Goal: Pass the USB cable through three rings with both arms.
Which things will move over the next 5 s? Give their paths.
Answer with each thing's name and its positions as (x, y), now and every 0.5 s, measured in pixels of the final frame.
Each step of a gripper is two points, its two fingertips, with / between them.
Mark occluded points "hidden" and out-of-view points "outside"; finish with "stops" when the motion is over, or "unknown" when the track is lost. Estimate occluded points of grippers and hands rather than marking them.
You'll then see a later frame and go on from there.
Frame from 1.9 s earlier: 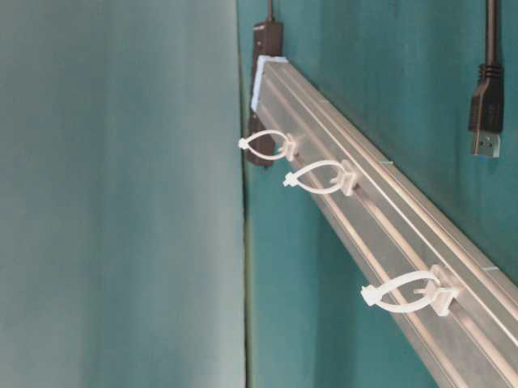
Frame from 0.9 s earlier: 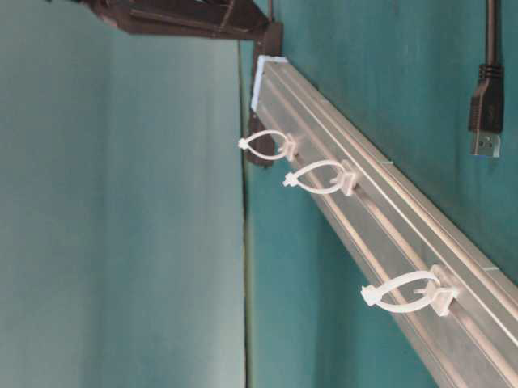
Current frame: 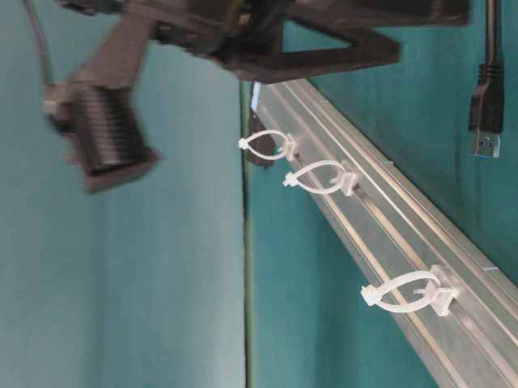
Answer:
black USB cable: (490, 85) (490, 85) (490, 85) (490, 85) (497, 85) (499, 81) (352, 75) (202, 69) (120, 64) (157, 59) (188, 50)
right gripper: (398, 51)/(468, 12) (442, 50)/(503, 17) (461, 53)/(516, 25) (475, 55)/(516, 34) (506, 47)/(516, 37) (507, 41)/(516, 33) (361, 42)/(368, 35) (211, 44)/(216, 37) (128, 46)/(132, 39) (162, 49)/(166, 42) (189, 48)/(193, 40)

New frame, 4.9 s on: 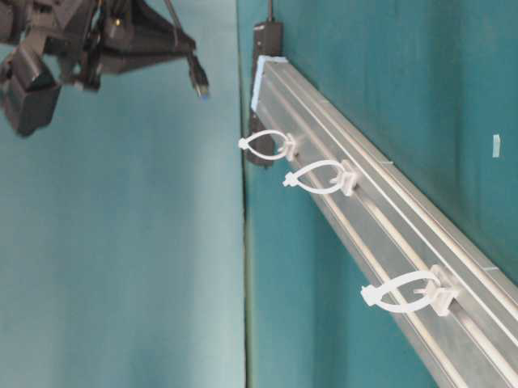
black USB cable: (189, 54) (184, 40) (200, 49) (219, 62) (226, 70) (229, 77) (232, 81) stops
right gripper: (191, 53)/(195, 44) (192, 55)/(195, 47) (221, 82)/(224, 73) (248, 102)/(251, 93) (258, 114)/(262, 105) (265, 125)/(269, 116) (269, 132)/(273, 123) (268, 134)/(272, 125) stops
left gripper: outside outside outside outside outside outside (142, 219)/(168, 245) (239, 167)/(246, 203) (272, 151)/(271, 186) (279, 139)/(277, 173) (287, 144)/(287, 168)

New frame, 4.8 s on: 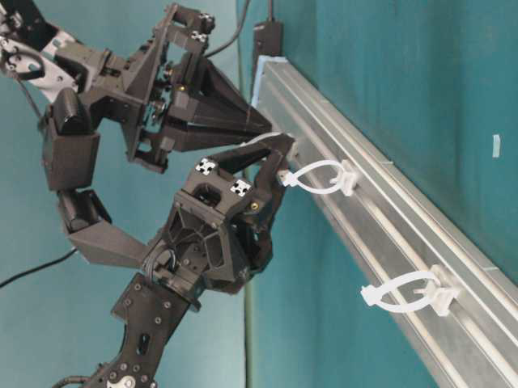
black USB cable: (232, 82) (234, 85) (234, 88) (235, 93) (229, 101) (223, 108) (231, 111) (230, 110) (231, 111) (235, 112) (243, 109)
right gripper: (268, 135)/(272, 126) (268, 137)/(273, 128) (269, 140)/(274, 131) (257, 146)/(276, 129) (239, 138)/(266, 114) (224, 127)/(250, 103) (218, 148)/(245, 124) (230, 165)/(256, 144) (249, 170)/(262, 162) (258, 173)/(265, 164) (275, 160)/(281, 151)
left gripper: (288, 137)/(285, 171) (286, 153)/(289, 164) (286, 155)/(289, 164) (287, 155)/(289, 164) (283, 164)/(288, 174) (276, 180)/(283, 189) (262, 187)/(270, 196) (250, 185)/(259, 194) (249, 185)/(258, 195) (250, 191)/(261, 205) (211, 250)/(232, 267)

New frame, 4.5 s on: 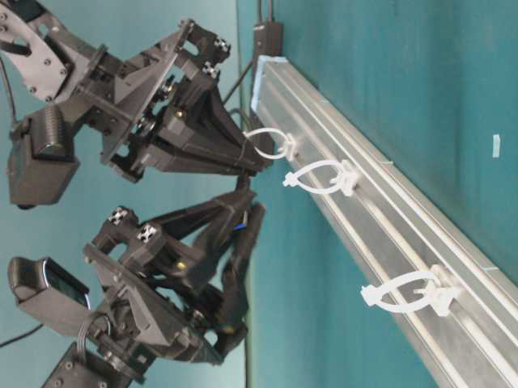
black USB cable: (235, 112) (243, 109) (251, 106) (260, 107) (268, 111) (271, 119) (271, 124) stops
right gripper: (258, 173)/(265, 164) (275, 160)/(281, 151) (291, 147)/(298, 138) (305, 146)/(311, 136) (316, 151)/(323, 140) (321, 164)/(328, 155) (315, 173)/(323, 164) stops
left gripper: (250, 191)/(261, 205) (211, 250)/(232, 267) (173, 309)/(203, 330) (145, 346)/(180, 362) (121, 374)/(160, 384) (113, 376)/(155, 381) (158, 323)/(203, 337) (235, 246)/(268, 272) (293, 193)/(314, 227) (320, 177)/(334, 210) (326, 180)/(335, 202)

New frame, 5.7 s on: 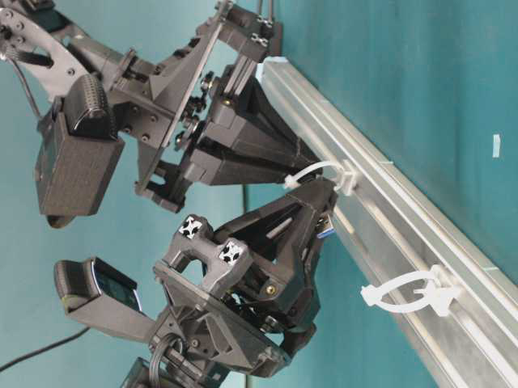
black USB cable: (271, 124) (275, 132) (288, 146) (294, 154) (295, 155) (296, 160) (296, 158) (297, 153) (305, 159) (316, 167) (326, 183)
right gripper: (315, 175)/(322, 167) (290, 191)/(331, 142) (253, 189)/(293, 140) (252, 226)/(300, 179) (276, 255)/(315, 223) (295, 255)/(315, 236) (317, 243)/(325, 232) (341, 223)/(349, 212) (363, 220)/(372, 209) (380, 230)/(390, 219) (390, 260)/(402, 248)
left gripper: (329, 182)/(335, 195) (342, 194)/(347, 206) (344, 223)/(353, 236) (305, 263)/(315, 272) (297, 262)/(308, 272) (302, 270)/(312, 279) (304, 302)/(322, 318) (303, 343)/(333, 370) outside outside outside

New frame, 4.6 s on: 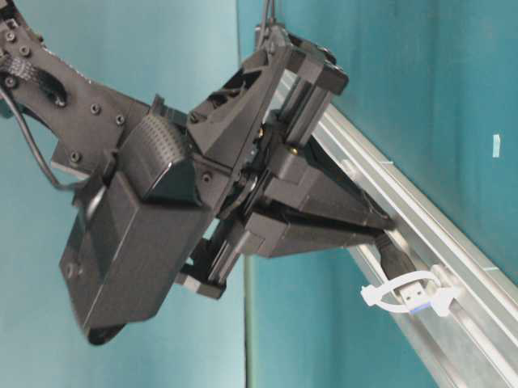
black USB cable: (319, 170) (328, 187) (333, 200) (332, 201) (330, 201) (330, 201) (330, 201) (331, 202) (332, 202) (334, 200) (336, 200)
right gripper: (384, 236)/(394, 224) (392, 266)/(404, 255) (397, 284)/(414, 268) (391, 285)/(408, 270) (388, 286)/(405, 272) (387, 287)/(403, 273) (386, 288)/(403, 273) (388, 287)/(405, 273) (386, 290)/(410, 269) (359, 305)/(422, 254) (315, 292)/(368, 258)
left gripper: outside outside outside outside (367, 344)/(395, 361) (385, 331)/(408, 352) (401, 321)/(418, 344) (409, 327)/(422, 344) (418, 335)/(428, 348) (430, 351)/(441, 366) outside

